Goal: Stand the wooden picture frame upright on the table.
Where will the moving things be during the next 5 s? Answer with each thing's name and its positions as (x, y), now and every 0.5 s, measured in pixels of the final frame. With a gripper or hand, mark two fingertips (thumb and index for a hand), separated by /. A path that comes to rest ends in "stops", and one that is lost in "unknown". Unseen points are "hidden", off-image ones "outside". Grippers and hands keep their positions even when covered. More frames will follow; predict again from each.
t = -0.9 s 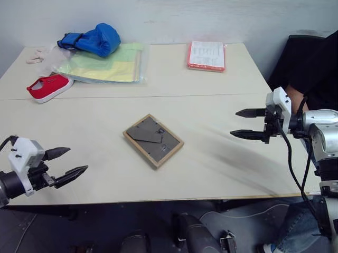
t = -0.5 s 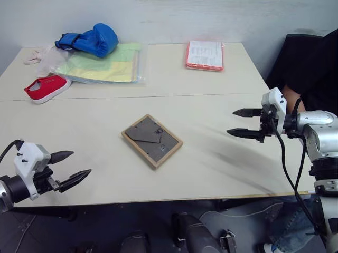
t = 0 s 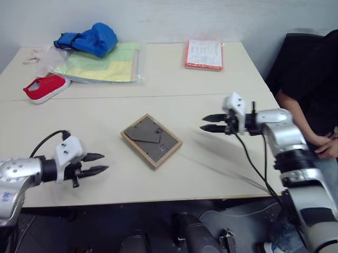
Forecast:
wooden picture frame: (152, 141) (154, 139) (156, 138) (158, 139) (160, 135) (158, 127) (159, 122) (162, 117) (165, 114) (155, 115) (162, 117)
left gripper: (105, 156)/(109, 167) (126, 140)/(127, 144) (130, 143)/(131, 144) (141, 149)/(143, 147) (159, 150)/(161, 148) (160, 146)/(161, 144) (161, 143)/(162, 141) (163, 141)/(164, 139) (163, 139)/(165, 137) (150, 141)/(153, 138) (129, 130)/(137, 138)
right gripper: (202, 119)/(200, 127) (183, 136)/(182, 139) (179, 143)/(179, 145) (179, 147)/(179, 149) (176, 149)/(176, 151) (178, 121)/(175, 132) (182, 116)/(179, 117) (185, 119)/(183, 105) (177, 117)/(173, 99) (165, 108)/(164, 103) (169, 121)/(163, 123)
human hand on the left: (335, 137)/(337, 147) (332, 144)/(335, 154) (330, 143)/(333, 153) outside outside outside outside outside outside (337, 153)/(337, 166) outside
human hand on the right: (325, 141)/(315, 152) (324, 144)/(316, 153) (318, 144)/(312, 151) outside (331, 142)/(325, 149) (321, 138)/(316, 144) outside outside outside outside outside

